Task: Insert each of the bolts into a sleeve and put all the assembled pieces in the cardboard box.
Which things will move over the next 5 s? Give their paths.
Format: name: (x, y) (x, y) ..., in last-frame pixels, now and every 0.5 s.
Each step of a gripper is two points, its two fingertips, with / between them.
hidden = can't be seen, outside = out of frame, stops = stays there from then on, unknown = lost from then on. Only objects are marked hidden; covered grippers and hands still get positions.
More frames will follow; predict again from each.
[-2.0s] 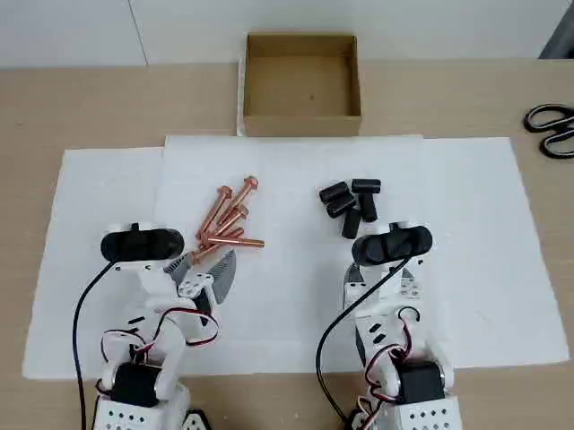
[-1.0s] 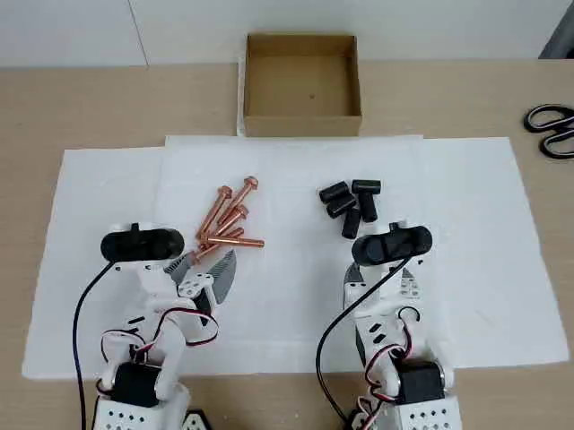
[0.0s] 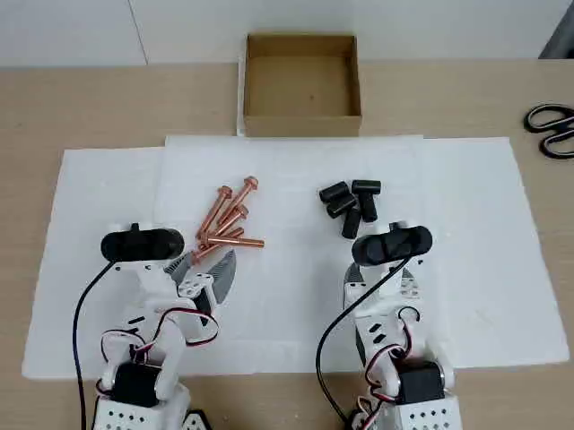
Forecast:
left gripper: (192, 253)/(234, 250) (151, 246)/(197, 240) (144, 243)/(191, 238) (138, 239)/(184, 235) (135, 238)/(181, 234) (135, 238)/(181, 235) (136, 239)/(182, 236) (136, 239)/(182, 236) (136, 239)/(182, 236) (142, 231)/(187, 230) (175, 229)/(218, 222)
right gripper: (355, 249)/(397, 247) (418, 230)/(466, 232) (388, 220)/(434, 219) (359, 209)/(401, 207) (340, 204)/(379, 201) (338, 210)/(372, 207) (336, 215)/(365, 212) (336, 218)/(359, 216) (332, 221)/(349, 219) (347, 185)/(363, 185) (358, 184)/(374, 185)

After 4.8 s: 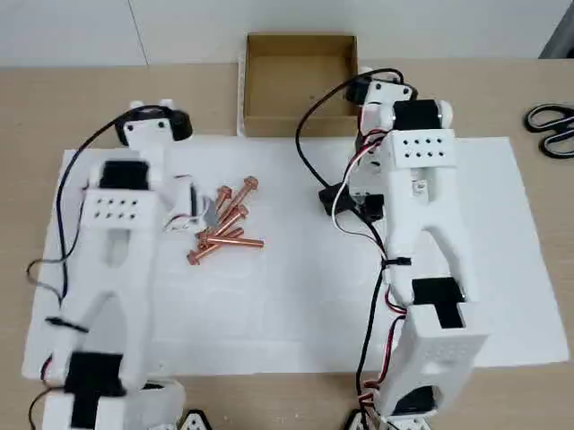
copper bolt: (232, 241) (231, 241) (231, 241) (225, 250) (218, 260) (201, 240) (160, 233) (166, 230) (175, 228) (170, 219) (156, 207)
left gripper: (172, 218)/(216, 221) (178, 247)/(221, 224) (194, 257)/(230, 231) (205, 261)/(227, 243) (206, 258)/(218, 249) (195, 229)/(207, 229) (155, 219)/(166, 220) (163, 217)/(174, 219) (173, 216)/(184, 219) (168, 205)/(179, 207) (152, 190)/(164, 191)

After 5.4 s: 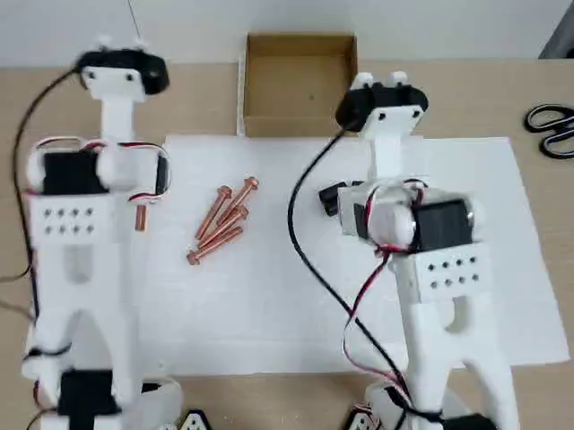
copper bolt: (142, 199) (153, 202) (228, 176) (266, 172) (265, 184) (265, 188) (265, 200) (270, 216) (277, 230) (281, 236) (302, 217)
left gripper: (136, 180)/(149, 180) (143, 180)/(156, 178) (220, 152)/(235, 153) (259, 152)/(276, 153) (258, 166)/(274, 164) (257, 171)/(274, 169) (258, 183)/(275, 182) (262, 201)/(279, 200) (264, 214)/(289, 214) (245, 200)/(286, 200) (190, 193)/(240, 193)
right gripper: (356, 197)/(374, 193) (308, 193)/(326, 186) (284, 217)/(302, 210) (273, 235)/(290, 227) (272, 237)/(289, 229) (271, 238)/(288, 230) (271, 241)/(288, 233) (271, 239)/(288, 231) (273, 238)/(290, 229) (274, 235)/(292, 228) (292, 219)/(311, 212)

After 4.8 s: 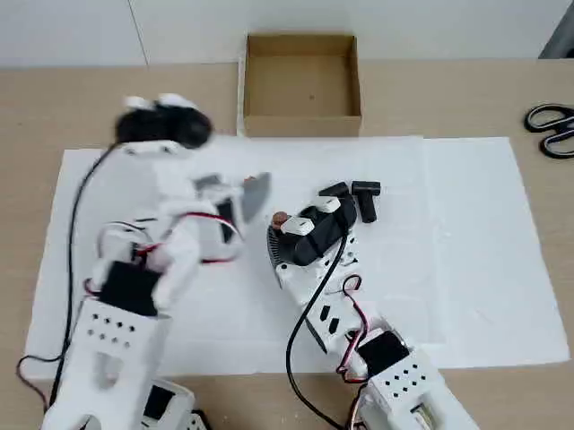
copper bolt: (281, 236) (326, 174) (336, 83) (331, 86) (339, 94) (344, 97) stops
black sleeve: (282, 244) hidden hidden hidden hidden hidden hidden hidden (345, 107) stops
left gripper: (219, 176)/(268, 173) (155, 219)/(206, 218) (132, 248)/(181, 244) (133, 253)/(183, 249) (134, 254)/(183, 250) (134, 254)/(183, 250) (134, 254)/(183, 251) (134, 255)/(184, 251) stops
right gripper: (272, 233)/(291, 227) (316, 181)/(334, 175) (328, 91)/(345, 86) (322, 96)/(342, 92) (316, 77)/(352, 69) (321, 75)/(361, 69) (333, 109)/(371, 106) (345, 151)/(382, 151) (352, 188)/(389, 190) (346, 202)/(380, 203) (345, 204)/(379, 204)

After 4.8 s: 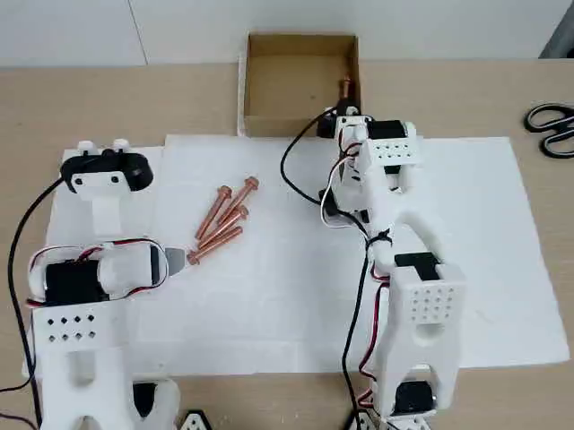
copper bolt: (213, 212) (213, 212) (213, 212) (212, 212) (211, 211) (211, 211) (211, 211) (211, 211) (209, 210) (203, 207) (198, 204)
black sleeve: (339, 204) (339, 204) (338, 204) (338, 210) (340, 215) stops
left gripper: (135, 258)/(185, 255) (135, 258)/(185, 255) (135, 258)/(185, 255) (135, 258)/(185, 255) (140, 253)/(187, 251) (157, 238)/(199, 239) (181, 217)/(216, 223) (196, 204)/(225, 212) (199, 200)/(220, 207) (197, 196)/(214, 202) (196, 192)/(209, 197)
right gripper: (345, 204)/(379, 204) (345, 202)/(379, 202) (350, 200)/(381, 201) (357, 202)/(380, 204) (364, 189)/(381, 191) (366, 182)/(382, 183) (366, 186)/(382, 187) (366, 188)/(382, 190) stops

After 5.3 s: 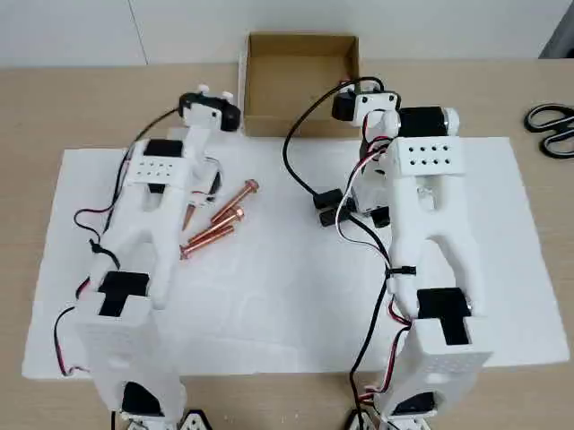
copper bolt: (195, 202) (208, 205) (229, 222) (247, 247) (246, 251) (246, 252) (205, 225) (161, 212) (154, 203) (161, 186) (229, 178)
left gripper: (195, 190)/(205, 194) (209, 192)/(219, 197) (230, 208)/(241, 213) (250, 232)/(261, 239) (249, 236)/(260, 243) (249, 238)/(259, 244) (205, 208)/(217, 213) (156, 195)/(170, 197) (145, 186)/(162, 186) (149, 170)/(168, 168) (219, 163)/(237, 161)
right gripper: (363, 193)/(379, 194) (362, 193)/(378, 195) (361, 193)/(378, 195) (357, 194)/(374, 195) (354, 195)/(370, 195) (359, 194)/(376, 195) (380, 187)/(399, 185) (400, 200)/(422, 194) (390, 224)/(412, 217) (359, 246)/(378, 239) (318, 247)/(336, 240)

